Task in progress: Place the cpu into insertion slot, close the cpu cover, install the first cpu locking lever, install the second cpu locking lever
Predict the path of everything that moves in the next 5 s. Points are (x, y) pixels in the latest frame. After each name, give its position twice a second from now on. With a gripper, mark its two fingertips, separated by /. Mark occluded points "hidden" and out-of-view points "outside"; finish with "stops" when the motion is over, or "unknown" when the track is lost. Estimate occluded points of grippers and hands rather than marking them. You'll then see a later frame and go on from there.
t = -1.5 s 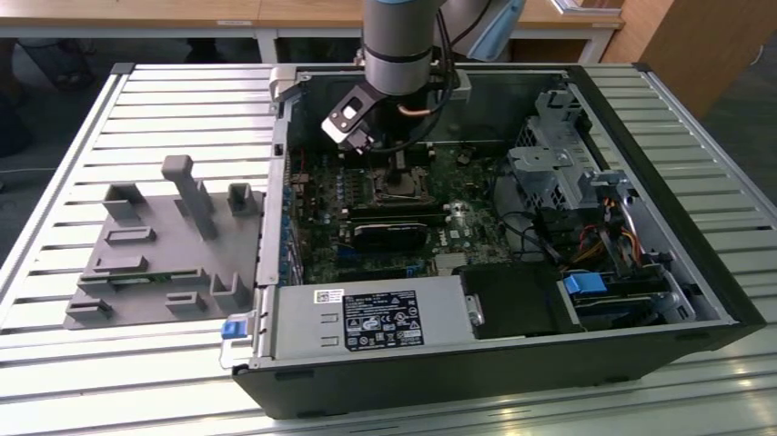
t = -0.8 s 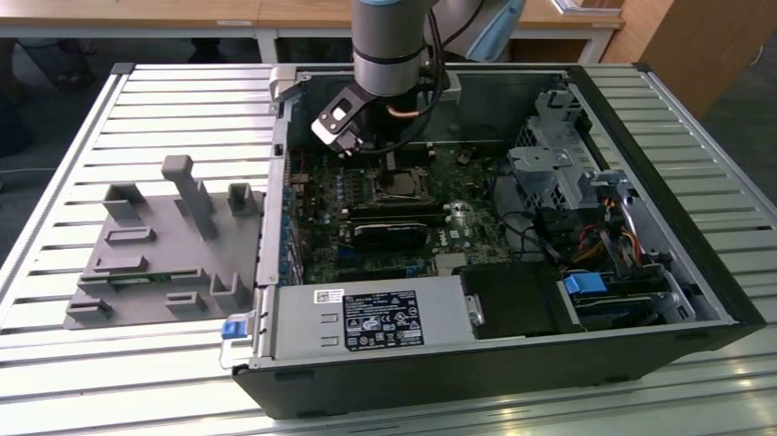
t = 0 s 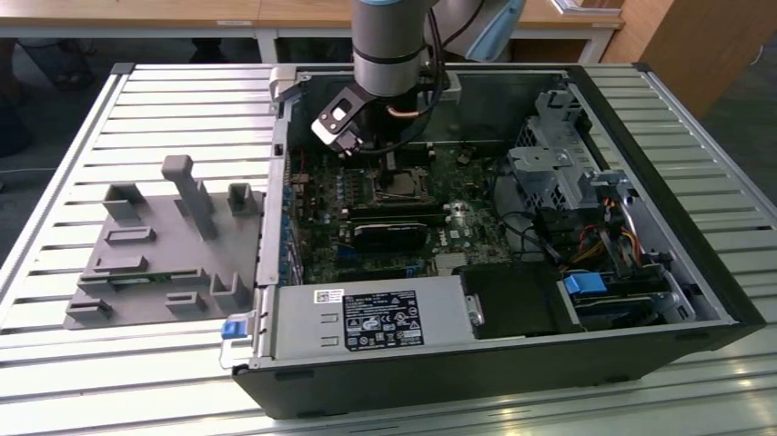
gripper: (386, 184)/(386, 184) (388, 181)/(388, 180) (393, 181)/(393, 180) (395, 181)/(395, 180) (396, 180)/(396, 180) (397, 178)/(396, 178) (397, 172)/(397, 171) (398, 162)/(398, 162) (399, 152)/(399, 152) stops

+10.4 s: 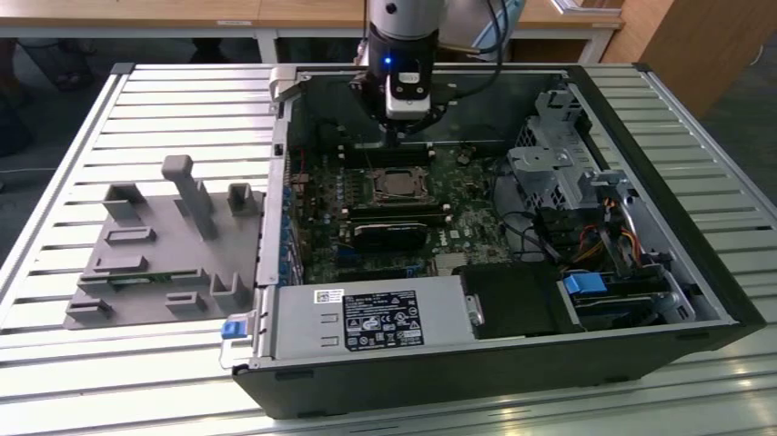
gripper: (394, 149)/(393, 149) (393, 150)/(393, 149) (393, 150)/(392, 150) (392, 150)/(392, 150) (392, 151)/(391, 151) (391, 151)/(391, 151) (391, 152)/(391, 152) (391, 153)/(391, 153) (389, 153)/(388, 153) (378, 154)/(378, 154) (369, 155)/(369, 155)

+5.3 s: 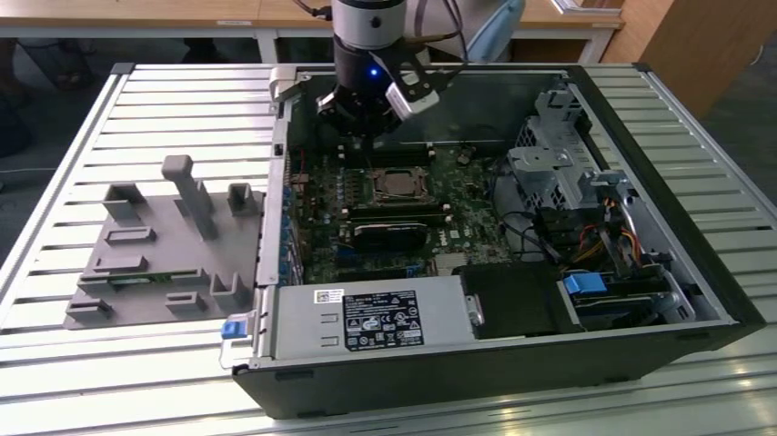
metal cpu locking lever: (369, 154) (369, 154) (369, 154) (369, 154) (369, 154) (369, 154) (371, 154) (374, 153) (386, 155) stops

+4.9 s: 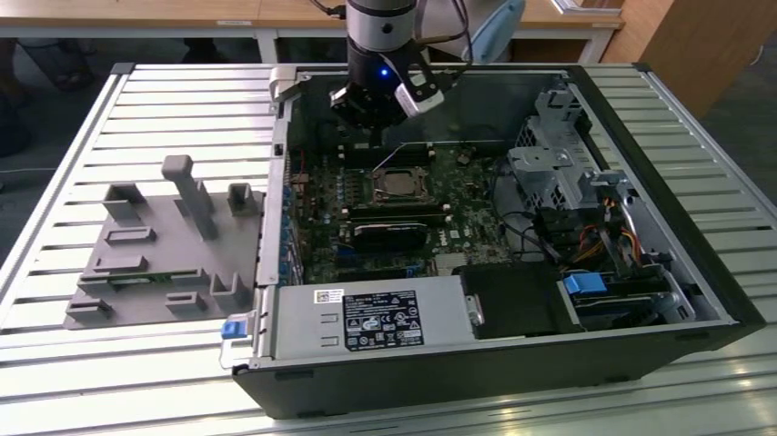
gripper: (376, 144)/(375, 144) (381, 147)/(381, 147) (384, 148)/(384, 148) (387, 150)/(386, 150) (389, 150)/(388, 150) (391, 151)/(391, 151) (395, 152)/(395, 152) (399, 153)/(399, 153) (402, 155)/(402, 156) stops

